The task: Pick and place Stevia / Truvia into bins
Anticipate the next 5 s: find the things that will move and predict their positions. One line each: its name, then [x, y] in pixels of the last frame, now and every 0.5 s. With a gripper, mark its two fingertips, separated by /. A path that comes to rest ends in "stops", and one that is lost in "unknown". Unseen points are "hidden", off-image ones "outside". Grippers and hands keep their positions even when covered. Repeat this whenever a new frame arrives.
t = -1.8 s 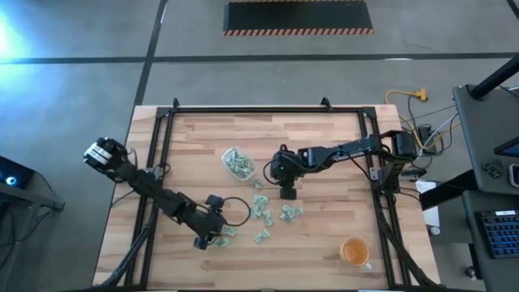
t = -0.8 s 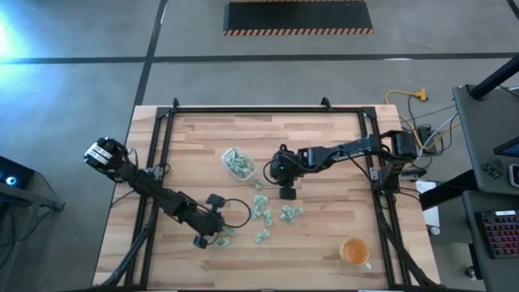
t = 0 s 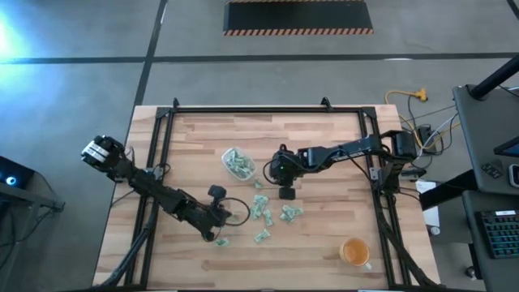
green sweetener packet: [230, 219] [235, 182] [239, 160] stops
robot's left gripper: [232, 215]/[232, 215] [230, 168]/[230, 168] [235, 155]/[235, 155] [239, 154]/[239, 154] [239, 151]/[239, 157] [228, 146]/[230, 157] [222, 161]/[222, 173] stops
robot's right gripper: [275, 182]/[275, 179] [275, 181]/[275, 179] [273, 181]/[273, 178] [274, 181]/[274, 179] [274, 182]/[274, 179] [274, 182]/[274, 179] [263, 184]/[263, 181] [261, 184]/[262, 177] [259, 187]/[259, 179] stops

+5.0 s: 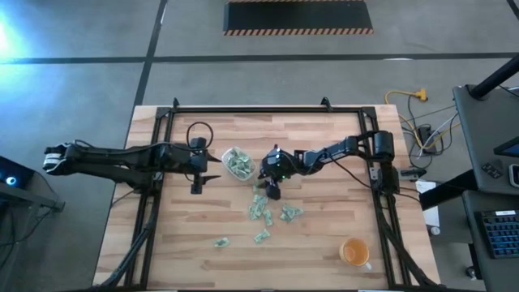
green sweetener packet: [255, 187] [255, 188] [255, 188] [255, 188] [258, 184] [262, 181] [257, 178] [245, 169] [240, 159] stops
robot's right gripper: [257, 186]/[258, 179] [255, 185]/[256, 178] [255, 186]/[255, 179] [253, 187]/[254, 181] [257, 184]/[257, 184] [259, 180]/[259, 180] [257, 178]/[257, 178] [244, 168]/[244, 168] [238, 160]/[238, 159] [243, 157]/[243, 157] [250, 161]/[250, 155]

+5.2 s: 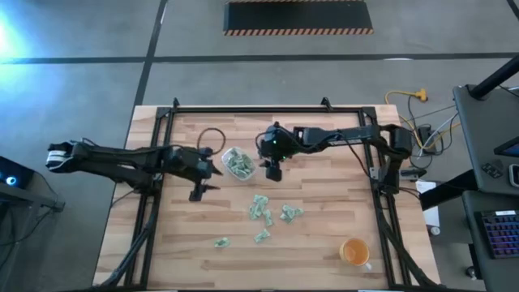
green sweetener packet: [221, 243] [221, 243] [221, 243] [223, 241] [224, 238] [228, 211] [233, 183] [237, 161] [238, 163] [238, 161] [242, 165]
robot's left gripper: [222, 175]/[220, 187] [220, 212]/[216, 223] [222, 235]/[217, 247] [222, 234]/[218, 245] [220, 235]/[220, 235] [232, 191]/[232, 191] [229, 158]/[229, 158] [230, 154]/[230, 154] [230, 155]/[230, 159] [229, 145]/[231, 153] [233, 156]/[234, 163]
robot's right gripper: [259, 167]/[260, 160] [273, 188]/[272, 182] [278, 189]/[278, 185] stops

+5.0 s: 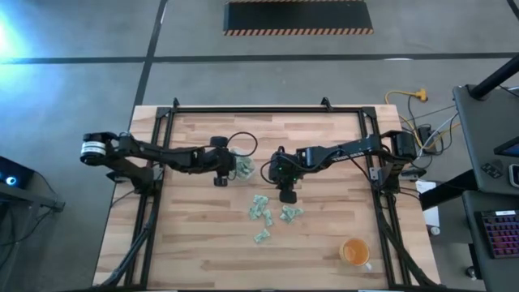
green sweetener packet: [296, 213] [296, 213] hidden hidden hidden hidden hidden hidden hidden [245, 166] [242, 160]
robot's left gripper: [233, 156]/[234, 163] [235, 152]/[236, 160] [226, 154]/[227, 163] [225, 156]/[226, 165] stops
robot's right gripper: [276, 188]/[276, 185] [276, 189]/[276, 185] [287, 211]/[286, 208] [289, 212]/[289, 209] [286, 204]/[286, 201] [283, 207]/[283, 200] [284, 208]/[284, 200] [283, 202]/[283, 202] [260, 187]/[260, 186] [240, 160]/[240, 160] [239, 159]/[239, 157]

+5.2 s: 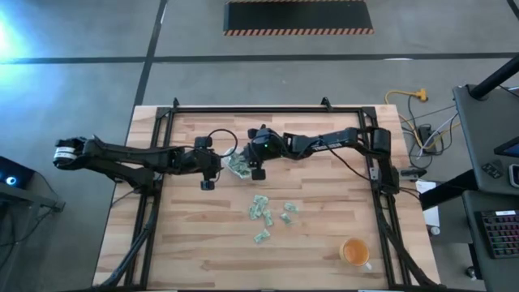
green sweetener packet: [255, 213] [255, 213] [255, 213] [255, 213] [255, 212] [253, 209] [251, 195] [248, 178] [244, 166] stops
robot's left gripper: [223, 158]/[223, 166] [229, 178]/[227, 186] [240, 203]/[235, 211] [253, 210]/[248, 217] [256, 210]/[251, 217] [253, 207]/[250, 212] [250, 198]/[250, 199] [244, 162]/[244, 163] [238, 157]/[238, 157] [237, 155]/[237, 163] [232, 162]/[232, 171]
robot's right gripper: [239, 160]/[239, 156] [259, 171]/[258, 163] [279, 182]/[279, 177] [288, 186]/[288, 181] [286, 185]/[286, 181] [286, 184]/[286, 181] [284, 184]/[284, 181] [283, 184]/[283, 181] [281, 183]/[282, 180] [282, 183]/[282, 181] [277, 183]/[277, 181]

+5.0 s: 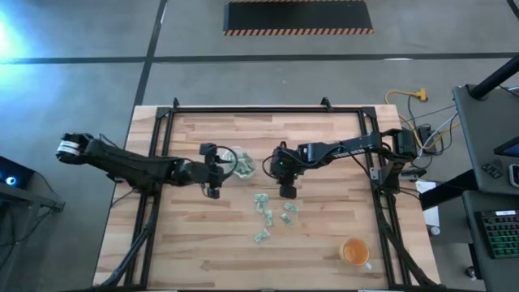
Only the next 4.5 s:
green sweetener packet: [261, 198] [261, 198] [261, 198] [260, 197] [258, 194] [251, 182] [242, 165] stops
robot's left gripper: [232, 162]/[232, 171] [226, 164]/[227, 174] [225, 164]/[226, 174] [225, 164]/[226, 174] [225, 164]/[226, 174] [225, 164]/[226, 174] [225, 164]/[226, 174] [225, 164]/[226, 174] [225, 164]/[226, 174] [234, 184]/[231, 194]
robot's right gripper: [277, 183]/[277, 181] [267, 197]/[266, 194] [266, 198]/[265, 193] [266, 200]/[264, 193] [264, 196]/[264, 196] [256, 181]/[256, 181] [246, 162]/[246, 161] [246, 164]/[246, 164] [247, 168]/[246, 161] [266, 174]/[266, 165]

